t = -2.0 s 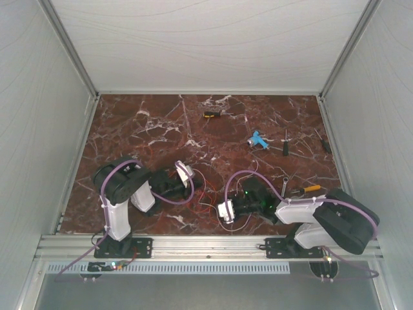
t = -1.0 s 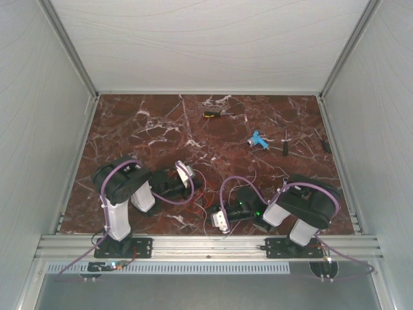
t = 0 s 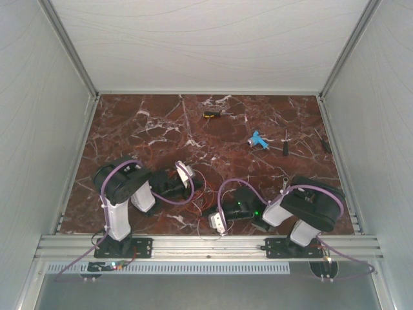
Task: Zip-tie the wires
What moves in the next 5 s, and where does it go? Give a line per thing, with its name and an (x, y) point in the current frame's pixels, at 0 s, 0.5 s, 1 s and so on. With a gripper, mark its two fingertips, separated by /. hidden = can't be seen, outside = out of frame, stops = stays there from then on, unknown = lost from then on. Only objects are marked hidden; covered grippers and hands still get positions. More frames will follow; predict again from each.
black zip tie: (208, 190) (208, 192) (209, 195) (206, 195) (205, 196) (203, 197) stops
robot's right gripper: (202, 214)/(202, 212) (204, 210)/(204, 209) (206, 211)/(205, 210) (201, 199)/(201, 197) (200, 197)/(200, 196) (202, 202)/(202, 202) (202, 202)/(202, 202) (201, 204)/(201, 204) stops

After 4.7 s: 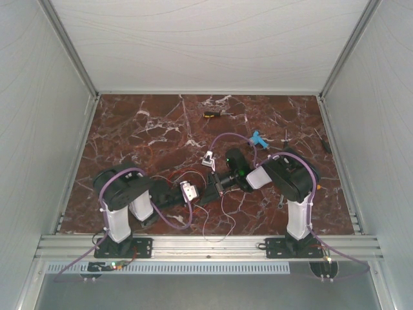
robot's right gripper: (200, 205)/(200, 205) (201, 206)/(201, 206) (200, 206)/(200, 206) (200, 207)/(201, 207) (200, 205)/(200, 205) (200, 206)/(200, 206) (200, 205)/(200, 205) (200, 203)/(200, 203) (199, 200)/(200, 200) (199, 198)/(199, 199) (199, 195)/(199, 195)

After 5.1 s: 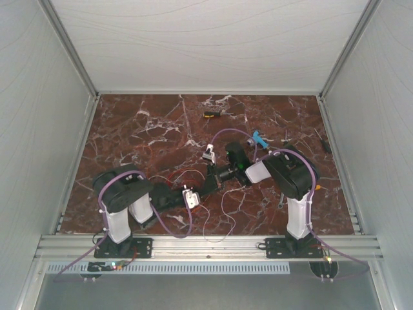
robot's left gripper: (203, 191)/(203, 191) (202, 191)/(202, 192) (204, 193)/(204, 193) (205, 193)/(205, 193) (207, 196)/(207, 196) stops
robot's right gripper: (198, 195)/(198, 195) (197, 194)/(198, 194) (202, 193)/(206, 192) (214, 173)/(228, 165) (206, 181)/(213, 176) (199, 190)/(202, 188) (197, 193)/(199, 192) (197, 193)/(197, 193) (197, 185)/(198, 184) (200, 174)/(201, 173) (205, 189)/(213, 182)

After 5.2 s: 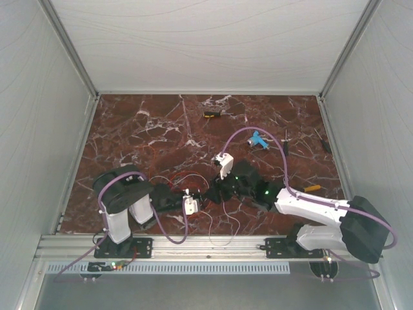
robot's left gripper: (207, 196)/(207, 196) (207, 196)/(207, 196) (206, 196)/(206, 196) (206, 195)/(206, 196) (204, 192)/(205, 199) (194, 174)/(204, 189) (201, 166)/(212, 174) (198, 183)/(207, 184) (201, 188)/(208, 189) (206, 191)/(209, 191) (209, 191)/(210, 191)
robot's right gripper: (205, 195)/(212, 188) (198, 198)/(206, 192) (199, 195)/(201, 194) (201, 194)/(202, 193) (208, 193)/(209, 193) stops

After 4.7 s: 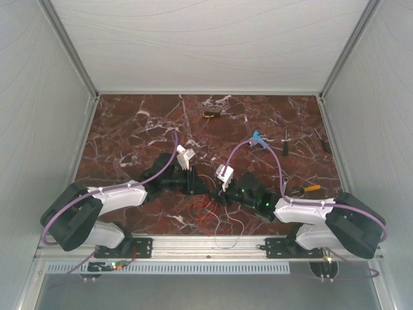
black zip tie: (211, 195) (212, 195) (212, 195) (212, 194) (211, 193) (209, 191) (206, 189) (204, 188) (203, 186) (199, 184) (195, 182)
robot's left gripper: (208, 191)/(210, 191) (208, 191)/(212, 192) (210, 190)/(212, 191) (209, 189)/(211, 189) (212, 188)/(212, 188) (203, 183)/(203, 183) (203, 184)/(203, 184) (203, 184)/(203, 184) (202, 183)/(202, 183) (196, 178)/(196, 178) (185, 173)/(185, 173)
robot's right gripper: (209, 194)/(210, 193) (210, 193)/(211, 192) (211, 194)/(212, 192) (211, 193)/(212, 192) (210, 193)/(211, 191) (211, 193)/(212, 192) (203, 191)/(207, 184) (199, 189)/(203, 184) (200, 188)/(201, 186) stops

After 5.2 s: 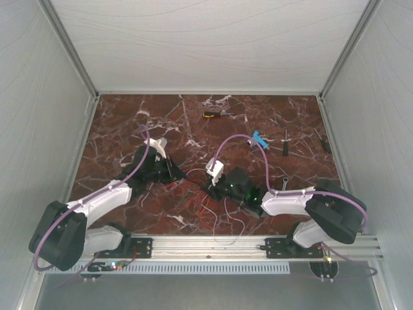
bundle of red and white wires: (200, 198) (196, 194) (192, 190) (192, 189) (192, 188) (189, 186) (182, 168) (180, 153) (181, 152) (190, 161) (192, 161)
black zip tie: (193, 181) (189, 176) (185, 171) (182, 171) (177, 171) (172, 169) (158, 130) (160, 112) (175, 124) (196, 149) (210, 154)
robot's left gripper: (185, 174)/(185, 174) (182, 164)/(182, 164) (175, 160)/(175, 160) (169, 160)/(169, 160) (156, 156)/(156, 156) (150, 157)/(150, 156) (143, 109)/(143, 109) (123, 34)/(123, 34) (160, 114)/(161, 114) (170, 133)/(177, 131) (139, 96)/(163, 95)
robot's right gripper: (202, 187)/(203, 186) (196, 183)/(197, 182) (192, 179)/(192, 177) (194, 181)/(195, 180) (196, 183)/(197, 182) (194, 183)/(195, 181) (175, 151)/(176, 149) (159, 76)/(160, 74) (194, 145)/(195, 144) (200, 163)/(209, 155) (200, 117)/(224, 103)

